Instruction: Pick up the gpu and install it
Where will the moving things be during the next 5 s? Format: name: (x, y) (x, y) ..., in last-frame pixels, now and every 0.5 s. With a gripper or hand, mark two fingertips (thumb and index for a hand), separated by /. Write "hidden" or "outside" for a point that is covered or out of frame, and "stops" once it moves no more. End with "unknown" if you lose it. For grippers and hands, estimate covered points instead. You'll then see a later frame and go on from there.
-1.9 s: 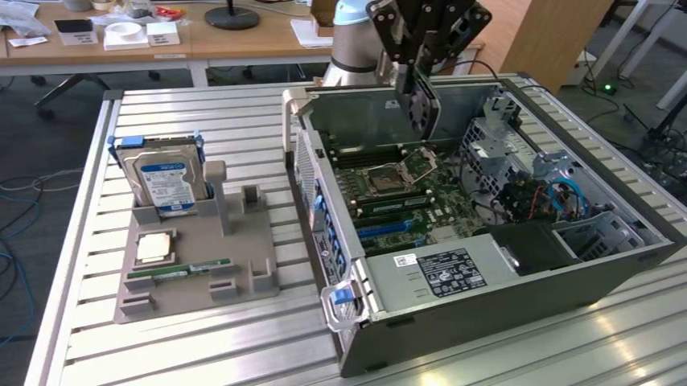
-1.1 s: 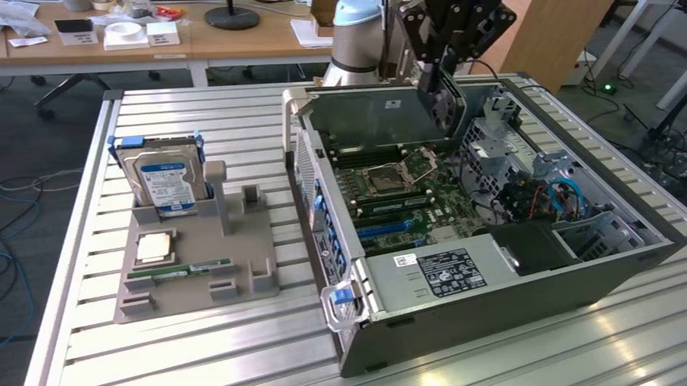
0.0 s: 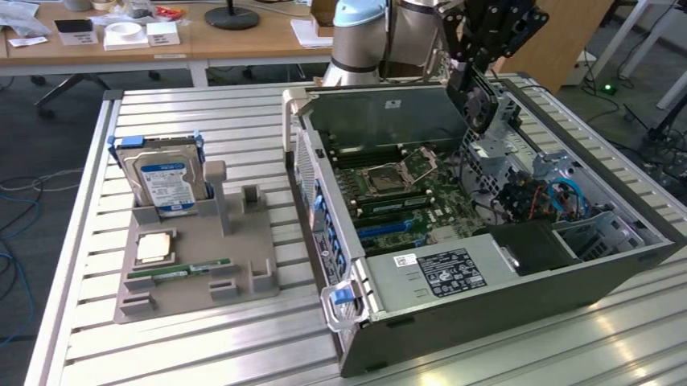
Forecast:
graphics card with black fan: (467, 88) (480, 86) (489, 85) (494, 84) (499, 84) (504, 83) stops
gripper: (469, 85)/(458, 85) (483, 83)/(472, 84) (496, 83)/(485, 83) (504, 82)/(493, 82) (505, 82)/(494, 82) (509, 82)/(498, 82) stops

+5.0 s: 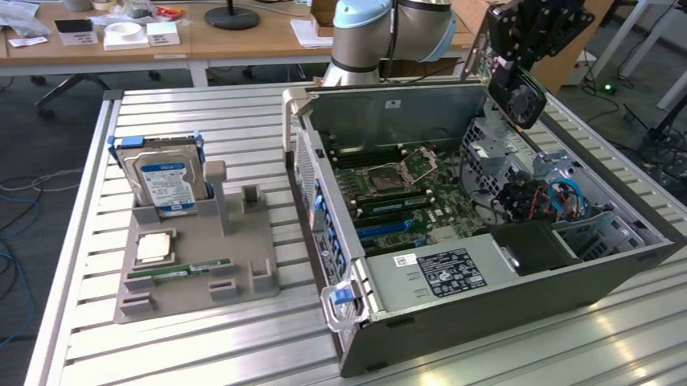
human hand: outside outside outside outside outside (681, 25)/(659, 35) outside outside (661, 74)/(642, 68) outside outside

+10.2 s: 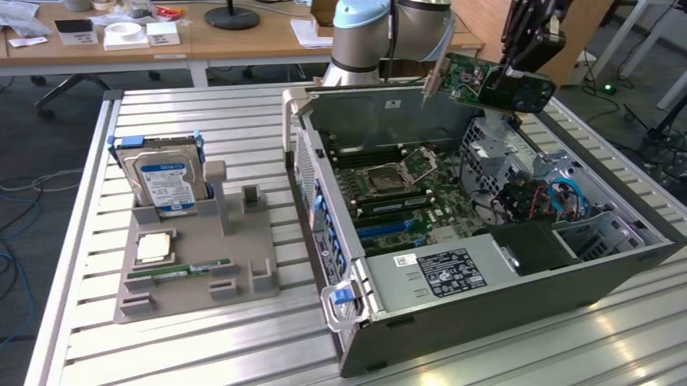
graphics card with black fan: (489, 83) (489, 83) (488, 83) (487, 84) (487, 85) (486, 86) (485, 87) (483, 88) (481, 90) (479, 92) (475, 94)
human hand: outside outside outside outside outside (635, 84)/(624, 86) (657, 102)/(644, 104) outside outside outside outside
gripper: (498, 82)/(500, 89) (498, 82)/(501, 89) (497, 82)/(501, 89) (497, 83)/(502, 90) (496, 83)/(502, 90) (496, 84)/(502, 90) (495, 84)/(502, 91) (493, 85)/(499, 92) (490, 88)/(497, 95) (487, 90)/(493, 97) (483, 90)/(488, 97)

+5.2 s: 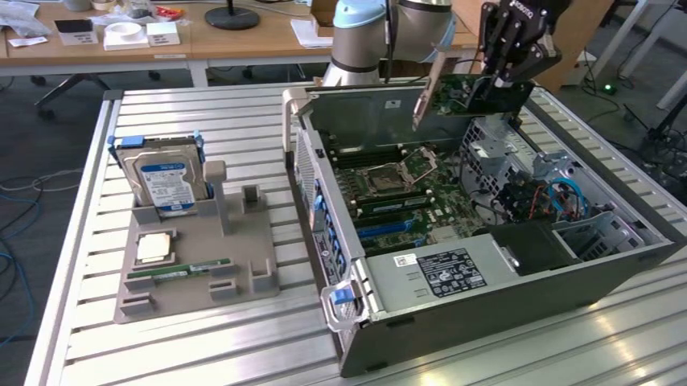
graphics card with black fan: (473, 94) (470, 98) (468, 100) (468, 100) (467, 104) (465, 110) (464, 115) (462, 118) (461, 123) (459, 127) (459, 128)
gripper: (481, 90)/(487, 98) (477, 95)/(483, 102) (475, 97)/(481, 105) (475, 97)/(481, 105) (474, 101)/(479, 108) (472, 106)/(477, 114) (469, 111)/(474, 119) (467, 114)/(472, 122) (465, 118)/(470, 126) (464, 122)/(469, 130) (464, 126)/(469, 134)

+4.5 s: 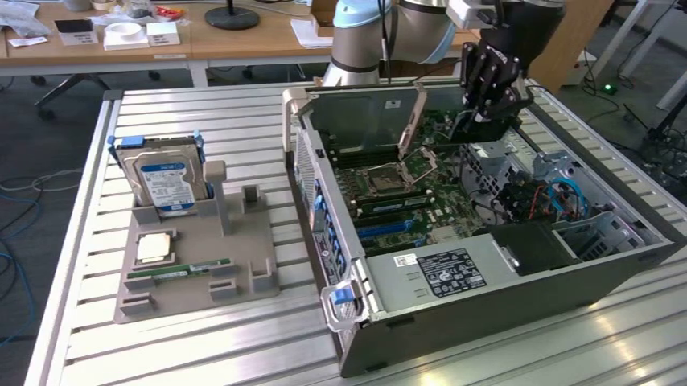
graphics card with black fan: (459, 127) (459, 128) (459, 130) (459, 132) (458, 135) (456, 139) (454, 143) (452, 147) (449, 151) (446, 155) (444, 158)
gripper: (464, 122)/(469, 130) (464, 126)/(469, 134) (464, 129)/(469, 137) (464, 129)/(469, 137) (464, 130)/(469, 138) (462, 134)/(467, 142) (460, 139)/(465, 147) (458, 143)/(463, 151) (456, 148)/(460, 156) (453, 152)/(458, 159) (451, 155)/(456, 163)

